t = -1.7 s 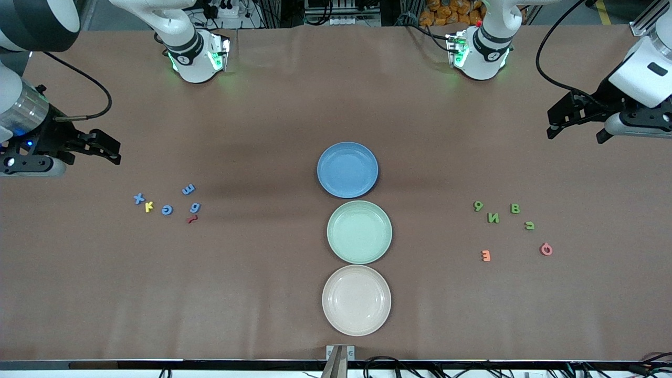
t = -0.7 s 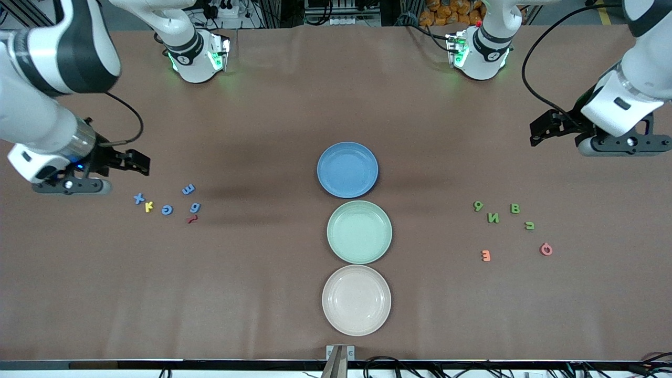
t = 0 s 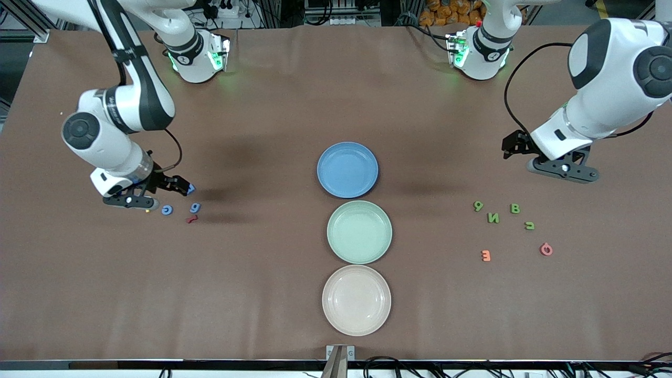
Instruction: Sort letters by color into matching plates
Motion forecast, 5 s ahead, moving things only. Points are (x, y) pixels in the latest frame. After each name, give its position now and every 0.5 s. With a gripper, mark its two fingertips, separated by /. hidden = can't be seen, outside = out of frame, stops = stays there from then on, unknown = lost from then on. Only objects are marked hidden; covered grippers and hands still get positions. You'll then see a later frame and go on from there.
robot's left gripper: (506, 157)/(542, 165) (490, 164)/(519, 181) (476, 184)/(501, 201) (469, 181)/(491, 198) (474, 190)/(496, 207) (468, 194)/(490, 212) (466, 194)/(487, 212) (470, 203)/(479, 209) (467, 205)/(475, 210) (438, 213)/(446, 217) (379, 221)/(389, 222)
robot's right gripper: (155, 190)/(184, 193) (172, 198)/(196, 203) (182, 204)/(198, 208) (187, 206)/(200, 210) (189, 206)/(200, 209) (194, 208)/(201, 210) (230, 201)/(237, 204) (282, 182)/(288, 185) (335, 159)/(342, 163) (339, 154)/(349, 160) (312, 167)/(331, 179)

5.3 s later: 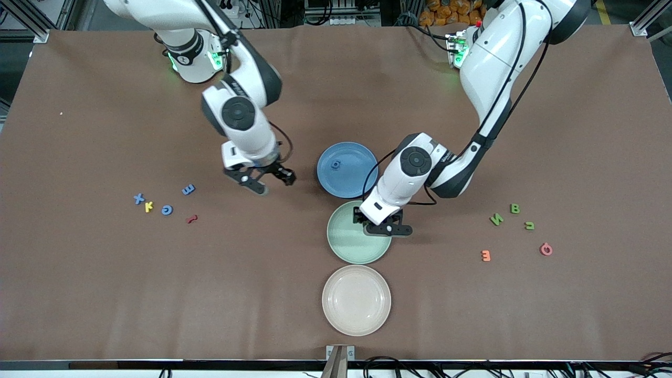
blue letter E: (188, 189) (188, 189) (188, 189) (189, 189) (189, 189) (191, 189) (204, 189) (241, 184) (287, 171) (316, 167) (330, 170)
green letter N: (497, 219) (497, 219) (497, 219) (497, 219) (497, 219) hidden hidden hidden hidden hidden (391, 229)
robot's left gripper: (362, 226)/(371, 226) (362, 229)/(385, 229) (412, 240)/(440, 234) (459, 233)/(484, 218) (485, 234)/(505, 216) (489, 224)/(507, 206) (491, 226)/(508, 208) (488, 226)/(504, 211) (494, 225)/(501, 218) (480, 237)/(487, 231) (415, 241)/(423, 236)
robot's right gripper: (265, 171)/(286, 182) (201, 166)/(222, 180) (182, 168)/(196, 182) (178, 178)/(190, 192) (182, 183)/(191, 194) (185, 187)/(191, 195) (195, 188)/(199, 193) (238, 186)/(242, 191) (288, 169)/(292, 174) (319, 160)/(324, 166) (335, 162)/(339, 169)

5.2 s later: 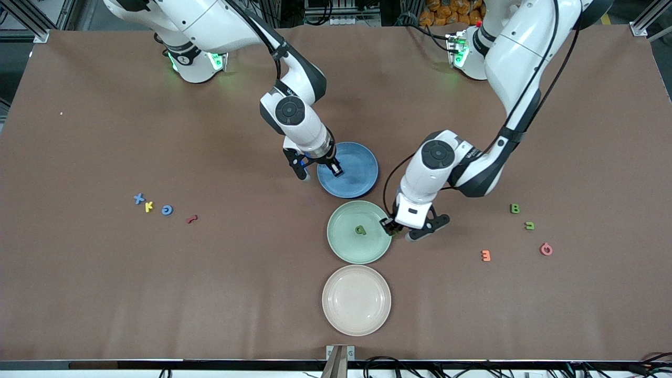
green letter N: (391, 229) (365, 225) (344, 223) stops
green letter B: (514, 209) (514, 209) (514, 209) (514, 209) hidden hidden hidden (515, 210) (507, 214) (480, 221) (440, 227)
robot's left gripper: (390, 234)/(398, 229) (356, 224)/(371, 218) (396, 238)/(423, 230) (444, 221)/(472, 218) (475, 205)/(504, 206) (501, 201)/(529, 206) (503, 204)/(531, 210) (510, 209)/(524, 212) (508, 212)/(516, 213) (479, 221)/(487, 220) (431, 227)/(439, 225)
robot's right gripper: (334, 163)/(340, 173) (292, 173)/(305, 188) (218, 182)/(236, 192) (166, 191)/(187, 193) (155, 204)/(175, 202) (153, 213)/(174, 210) (159, 212)/(177, 209) (161, 211)/(173, 209) (162, 207)/(172, 206) (197, 195)/(207, 196) (254, 176)/(263, 179)

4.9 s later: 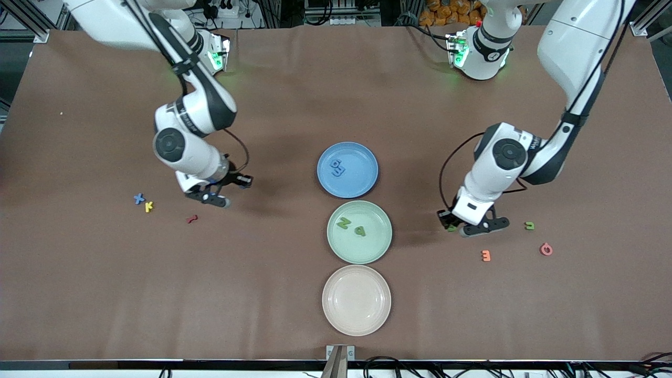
green letter B: (452, 227) (408, 228) (388, 229) (366, 236) stops
robot's left gripper: (445, 227)/(453, 225) (398, 228)/(405, 225) (382, 230)/(389, 226) (378, 232)/(394, 224) (410, 241)/(435, 230) (463, 244)/(491, 238) (502, 234)/(531, 234) (520, 223)/(547, 225) (516, 221)/(543, 223) (523, 224)/(533, 225) (516, 231)/(525, 232)
robot's right gripper: (239, 182)/(248, 184) (289, 160)/(298, 163) (332, 143)/(340, 147) (345, 149)/(352, 154) (332, 157)/(350, 169) (244, 171)/(267, 180) (162, 180)/(187, 181) (130, 185)/(153, 178) (126, 186)/(147, 177) (127, 192)/(146, 184) (130, 198)/(145, 191)

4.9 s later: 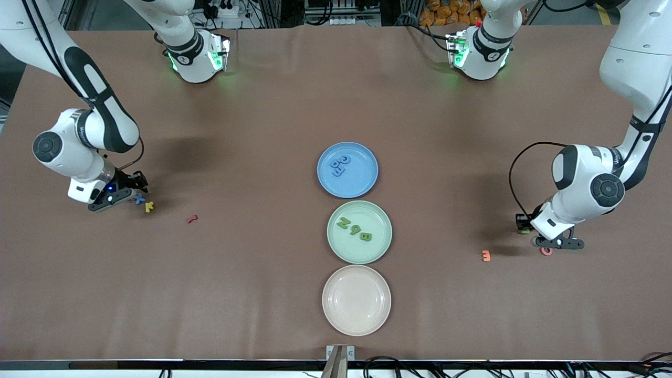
blue letter X: (139, 198) (140, 198) (151, 188) (176, 177) (242, 161) (300, 150) (333, 158) (345, 173) stops
small green letter u: (525, 230) (496, 238) (441, 228) (395, 221) (376, 222) (365, 223) stops
robot's left gripper: (521, 228)/(529, 228) (492, 237)/(501, 237) (434, 231)/(442, 229) (382, 217)/(389, 214) (367, 222)/(383, 216) (409, 238)/(436, 229) (441, 226)/(467, 215) (478, 210)/(504, 196) (511, 204)/(544, 193) (528, 189)/(565, 183) (547, 168)/(587, 162)
robot's right gripper: (129, 197)/(145, 190) (134, 198)/(142, 195) (133, 190)/(141, 187) (168, 175)/(176, 174) (237, 159)/(245, 160) (300, 138)/(308, 140) (337, 151)/(344, 154) (341, 161)/(358, 172) (303, 159)/(329, 174) (183, 136)/(219, 144) (96, 152)/(134, 156)

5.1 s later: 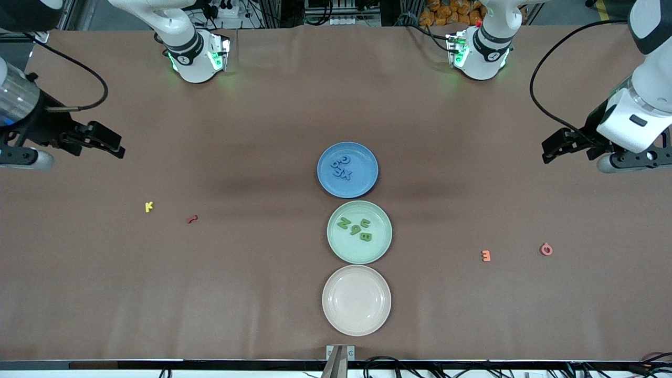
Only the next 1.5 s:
robot's left gripper: (546, 161)/(587, 157) (562, 150)/(606, 147) (565, 147)/(611, 145) (566, 147)/(612, 146)
robot's right gripper: (83, 152)/(123, 154) (64, 133)/(107, 131) (70, 126)/(113, 124) (74, 132)/(116, 130)

